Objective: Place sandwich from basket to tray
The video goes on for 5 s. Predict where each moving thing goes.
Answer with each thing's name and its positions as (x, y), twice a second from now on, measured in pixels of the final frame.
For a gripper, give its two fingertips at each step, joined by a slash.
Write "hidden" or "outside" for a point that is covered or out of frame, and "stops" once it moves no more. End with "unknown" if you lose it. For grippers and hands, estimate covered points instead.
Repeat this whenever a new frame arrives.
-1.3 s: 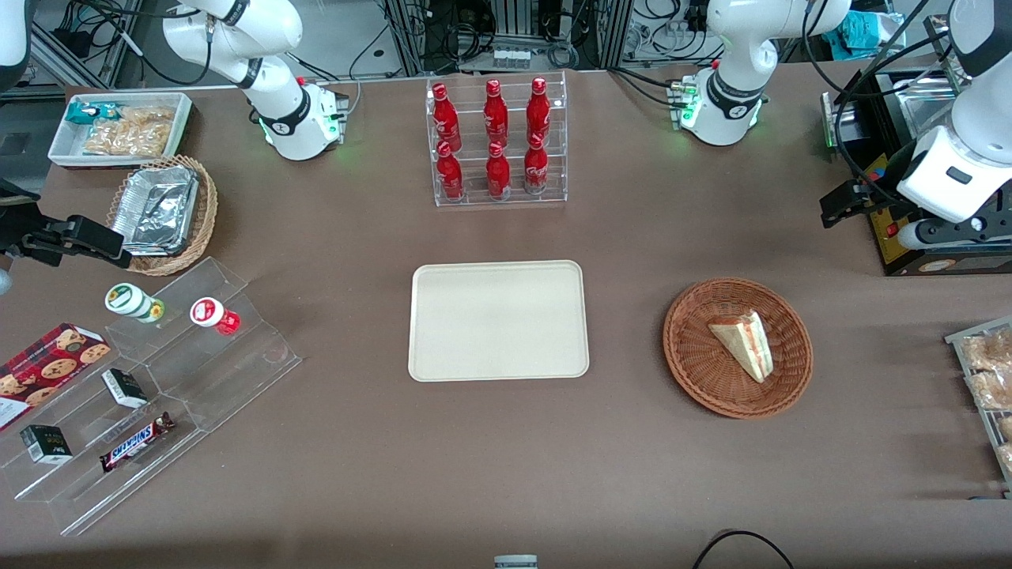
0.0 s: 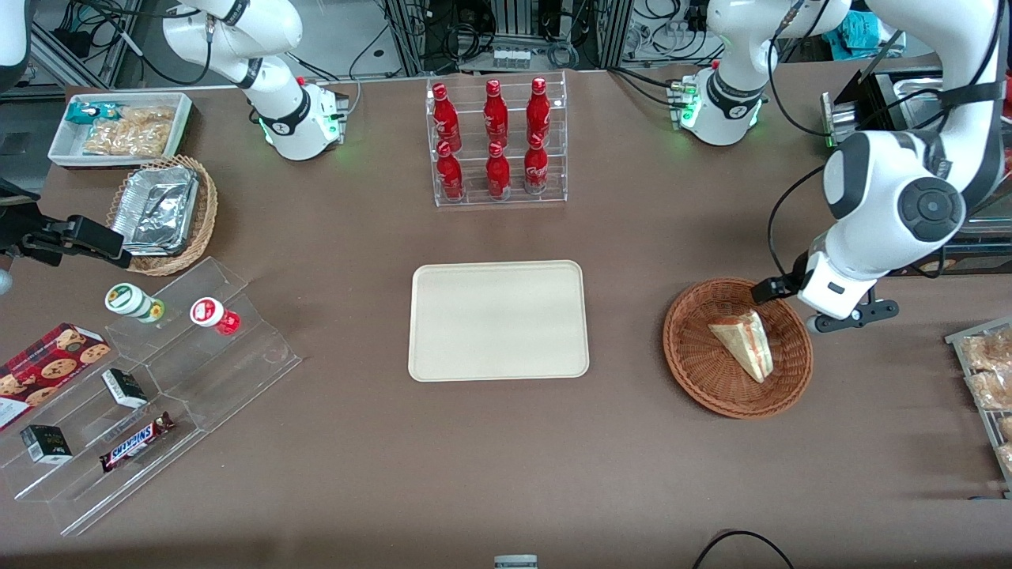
triangular sandwich: (743, 343) (743, 343) (743, 343) (744, 344) (703, 344) (625, 340) (560, 333) (507, 328) stops
gripper: (759, 301)/(805, 290) (748, 330)/(780, 305) (729, 342)/(752, 317) (740, 335)/(747, 330) (719, 323)/(726, 323) (612, 321)/(619, 321) (532, 309)/(539, 308) (499, 305)/(506, 304) (489, 310)/(507, 307) (481, 301)/(526, 293) (539, 309)/(587, 294)

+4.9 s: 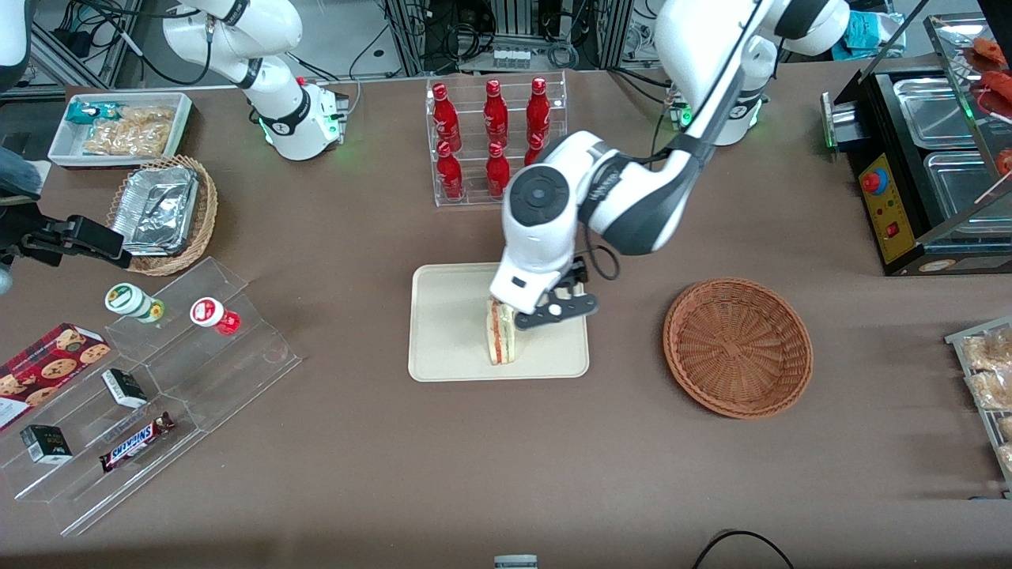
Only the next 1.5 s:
gripper: (521, 304)/(568, 291) (617, 318)/(663, 296) (725, 282)/(779, 267) (816, 251)/(877, 248)

